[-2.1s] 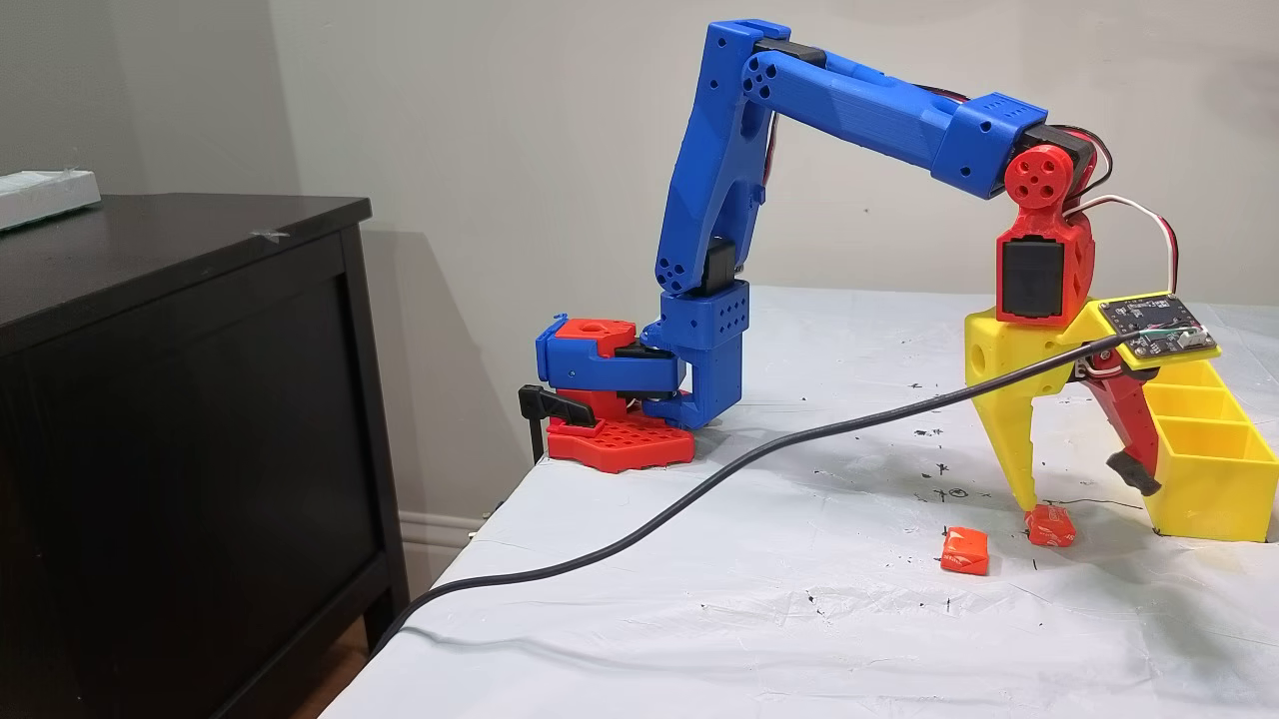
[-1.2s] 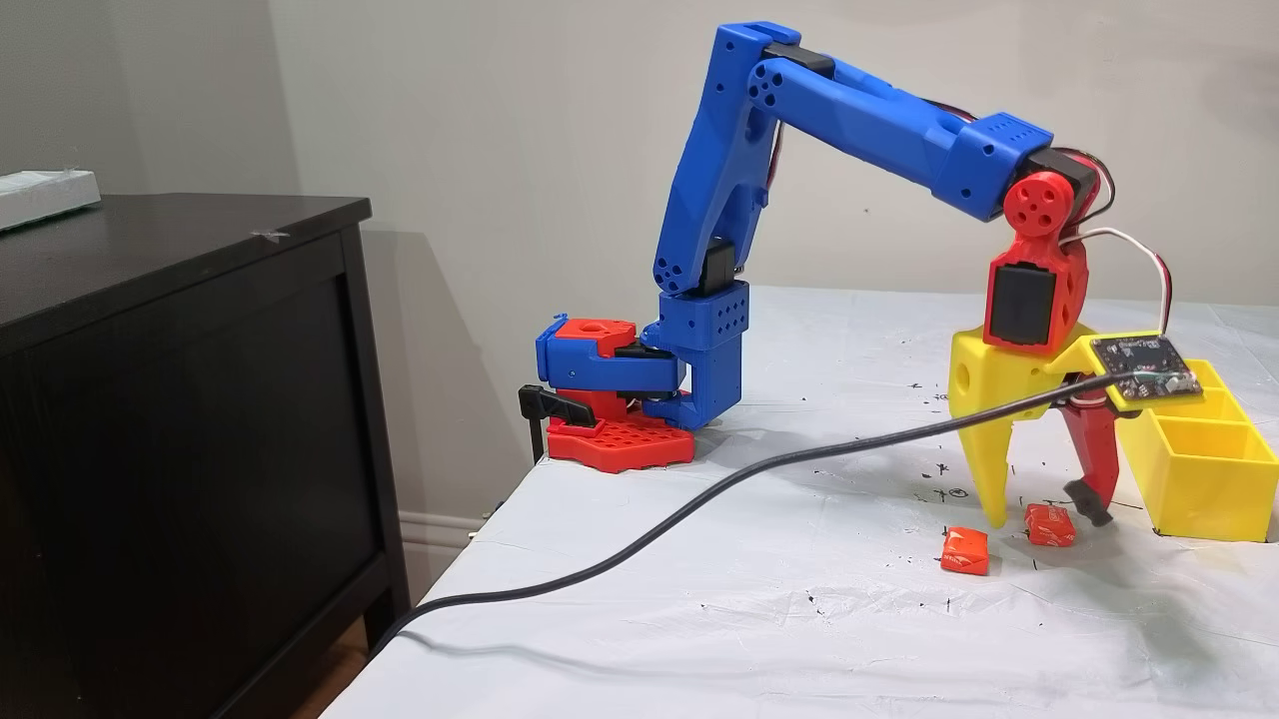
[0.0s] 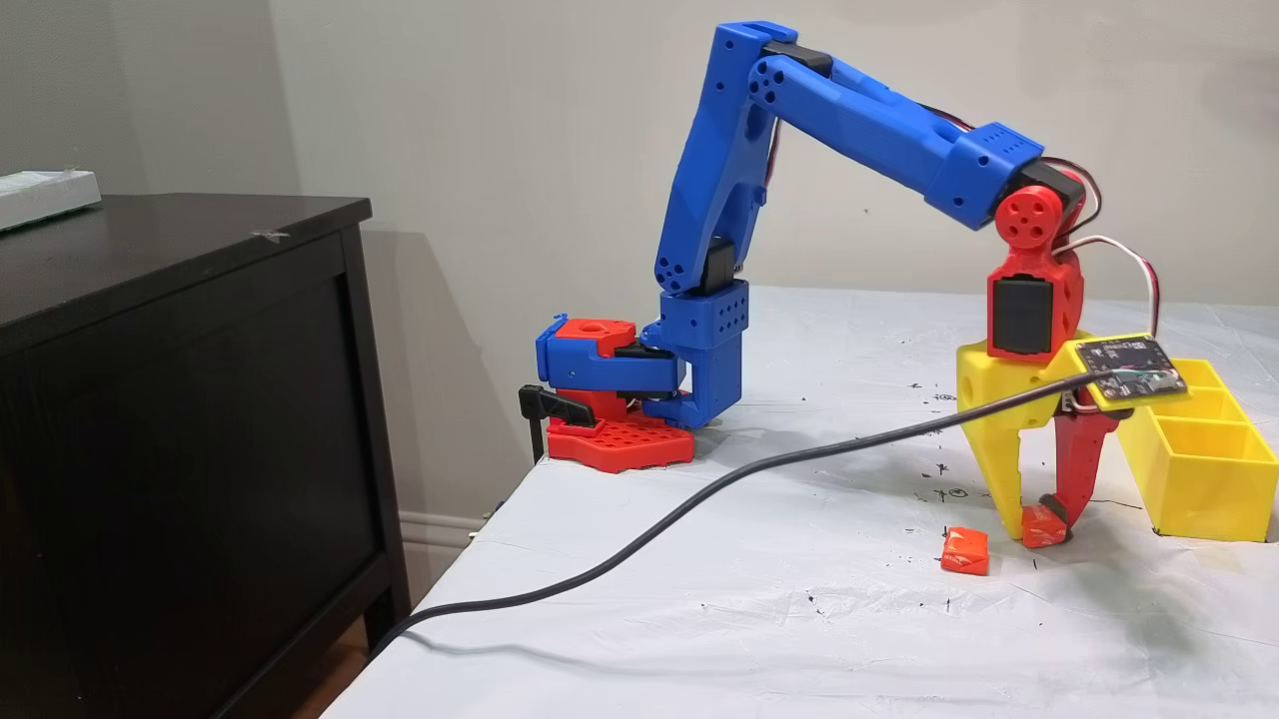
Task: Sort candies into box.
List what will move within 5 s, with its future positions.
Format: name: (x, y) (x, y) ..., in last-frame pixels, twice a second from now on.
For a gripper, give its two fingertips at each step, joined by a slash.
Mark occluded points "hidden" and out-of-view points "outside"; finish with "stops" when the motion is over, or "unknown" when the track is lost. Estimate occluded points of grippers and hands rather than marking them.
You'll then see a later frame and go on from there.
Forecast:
orange wrapped candy: (1043, 525) (1121, 399) (1181, 336) (1189, 359) (1173, 385) hidden hidden hidden hidden hidden hidden
yellow and red gripper: (1017, 537)/(1065, 535) (1105, 417)/(1147, 403) (1167, 354)/(1209, 336) (1175, 379)/(1217, 362) (1159, 407)/(1201, 391) (1167, 397)/(1261, 355) (1144, 362)/(1184, 346) (1052, 396)/(1070, 392) (934, 467)/(961, 466) (909, 494)/(985, 497) (924, 517)/(1047, 516)

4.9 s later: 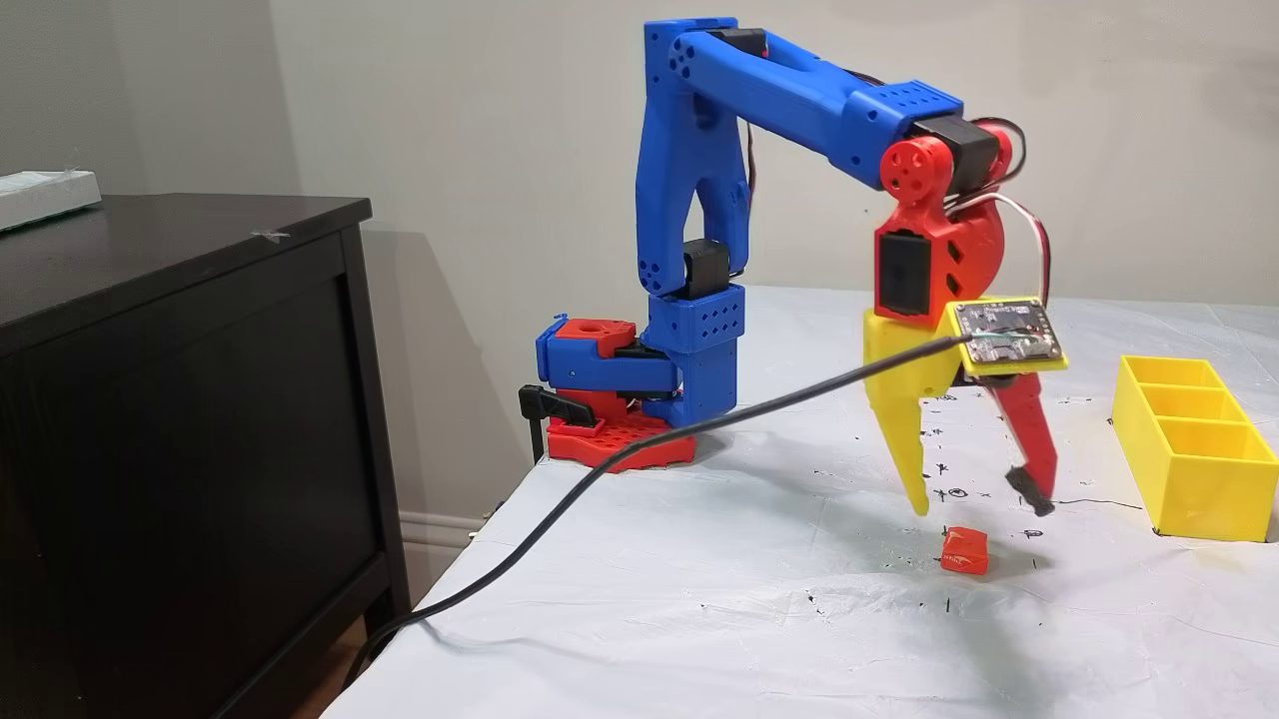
orange wrapped candy: (965, 551) (965, 551) (965, 551) (965, 551) (968, 551) (1046, 494) (1137, 428) (1193, 392) (1200, 397) (1208, 402) hidden
yellow and red gripper: (923, 513)/(1047, 511) (926, 532)/(1048, 534) (928, 550)/(1049, 557) (929, 561)/(1041, 570) (936, 561)/(1009, 569) (1023, 510)/(1076, 505) (1118, 447)/(1171, 431) (1175, 410)/(1225, 390) (1182, 414)/(1233, 395) (1190, 419)/(1241, 400) (1162, 400)/(1203, 384)

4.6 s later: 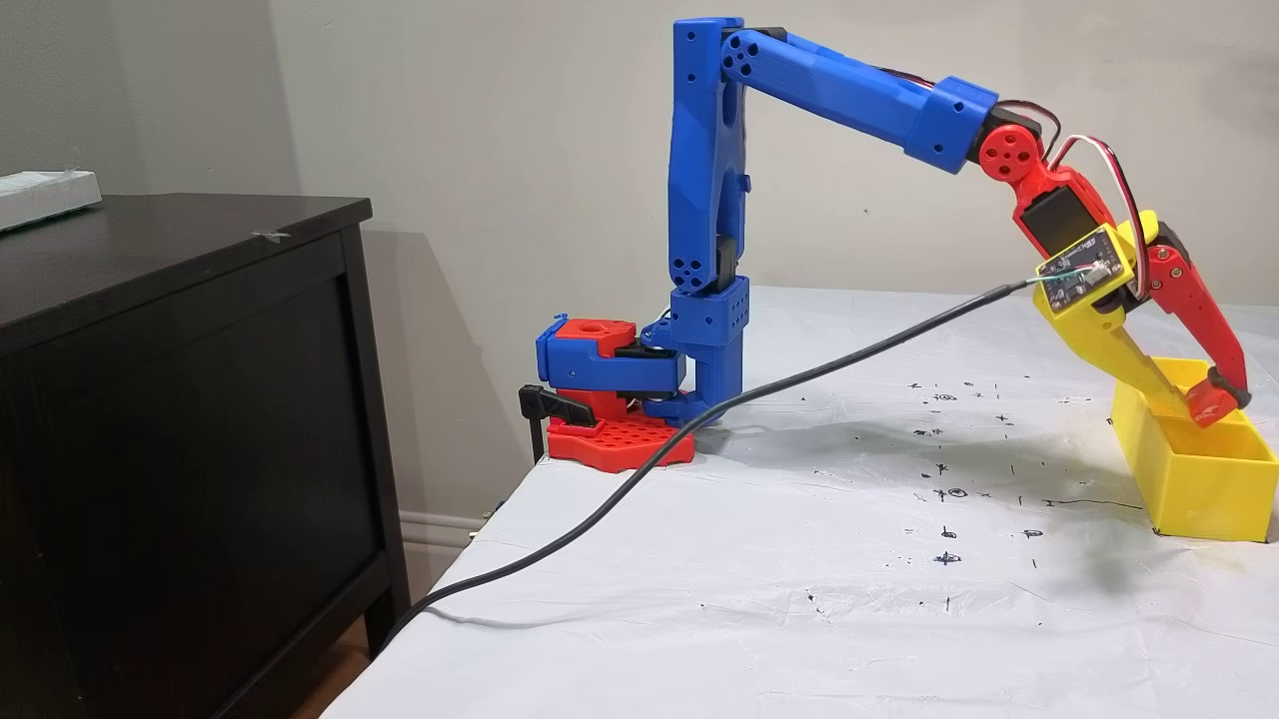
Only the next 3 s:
yellow and red gripper: (1191, 419)/(1243, 401) (1154, 395)/(1193, 379) (1118, 370)/(1143, 358) (1081, 346)/(1093, 336) (1000, 383)/(1010, 375) (974, 370)/(982, 361) (979, 350)/(985, 340)

